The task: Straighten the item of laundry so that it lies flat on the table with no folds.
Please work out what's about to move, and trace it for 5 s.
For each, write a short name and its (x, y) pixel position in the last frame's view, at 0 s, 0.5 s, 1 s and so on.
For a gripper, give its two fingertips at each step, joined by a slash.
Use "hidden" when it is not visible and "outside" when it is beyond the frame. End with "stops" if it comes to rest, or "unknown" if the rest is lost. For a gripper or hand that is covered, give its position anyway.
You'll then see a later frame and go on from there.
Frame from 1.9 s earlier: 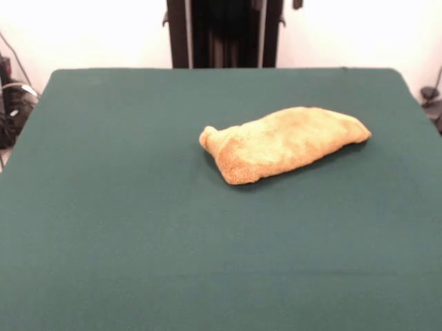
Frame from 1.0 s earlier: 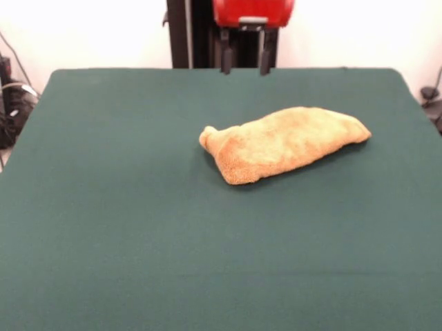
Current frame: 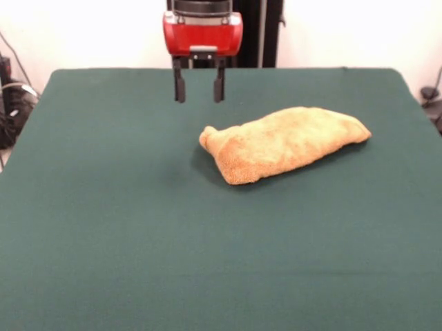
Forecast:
gripper: (216, 99)/(188, 99) (233, 114)/(205, 116) (242, 123)/(215, 126) (251, 126)/(224, 130) (273, 118)/(245, 122) (325, 107)/(298, 113) (382, 111)/(359, 118) (380, 124)/(359, 131) (356, 138)/(335, 143) (350, 140)/(328, 145) (354, 141)/(331, 145)

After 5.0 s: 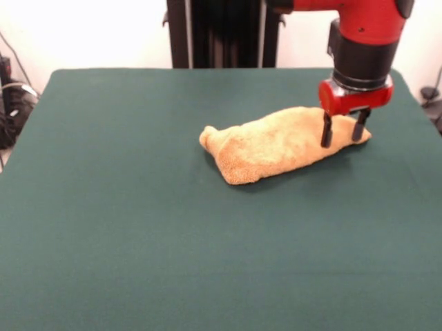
orange towel: (282, 143) (282, 143) (282, 143) (277, 139) (273, 137) (272, 136) (274, 137) stops
gripper: (354, 141)/(331, 145) (369, 141)/(346, 146) (379, 141)/(355, 147) (376, 126)/(354, 132) (366, 99)/(346, 105) (358, 103)/(339, 107) (359, 108)/(339, 111) (356, 106)/(336, 108) (346, 115)/(326, 117) (334, 123)/(313, 125) (335, 124)/(315, 126)

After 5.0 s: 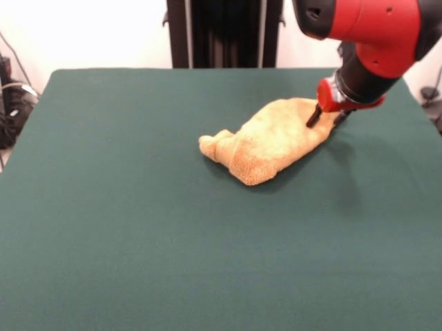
orange towel: (275, 139) (275, 139) (273, 139) (272, 138) (272, 131) (269, 122) (256, 115) (213, 108) (109, 107) (49, 84) (30, 48)
gripper: (335, 124)/(315, 126) (337, 118)/(318, 119) (324, 116)/(324, 116) (324, 116)/(324, 116) (325, 95)/(325, 95) (314, 68)/(314, 68) (293, 59)/(293, 59) (217, 31)/(217, 31) outside outside outside

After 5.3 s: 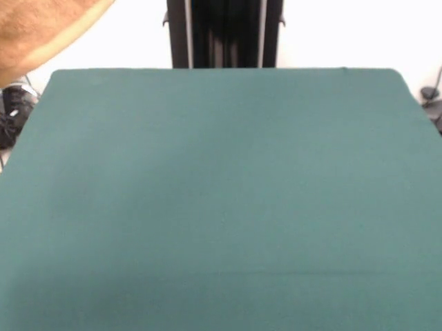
orange towel: (28, 28) (29, 30) (45, 69) (131, 133) (178, 160) (171, 196) (158, 245) (161, 277) (175, 302) (199, 311) (206, 313)
gripper: outside outside outside outside outside (134, 66)/(134, 66) (134, 135)/(134, 135) (124, 197)/(124, 197) (148, 251)/(148, 251) (176, 275)/(176, 275) (204, 282)/(204, 282)

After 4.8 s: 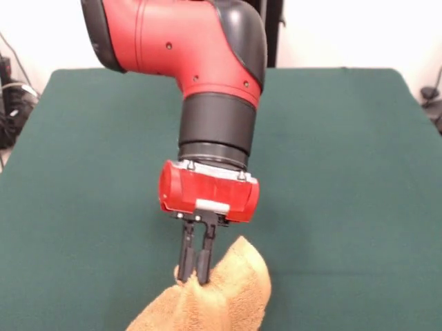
orange towel: (207, 313) (205, 312) (213, 303) (226, 294) (235, 283) (235, 265) (234, 238) (237, 209) (238, 186) (237, 181) (239, 185)
gripper: (195, 282)/(195, 282) (209, 276)/(209, 276) (225, 248)/(225, 248) (254, 228)/(254, 228) (273, 214)/(273, 214) (269, 182)/(269, 182) (266, 154)/(266, 154) (271, 136)/(271, 136) (270, 101)/(270, 101) (268, 92)/(268, 92) (273, 90)/(252, 94)

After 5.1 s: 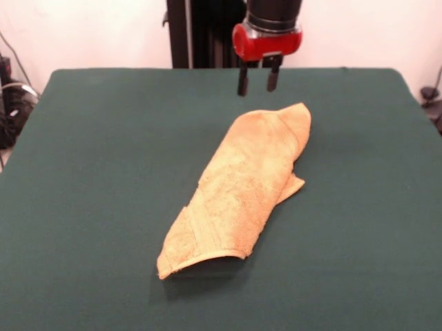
gripper: (270, 90)/(250, 94) (258, 77)/(235, 80) (249, 77)/(221, 77) (273, 92)/(239, 89) (264, 140)/(231, 138) (244, 171)/(244, 171) (245, 202)/(245, 202) (254, 225)/(254, 225) (275, 205)/(275, 205) (303, 187)/(303, 187) (323, 207)/(323, 207)

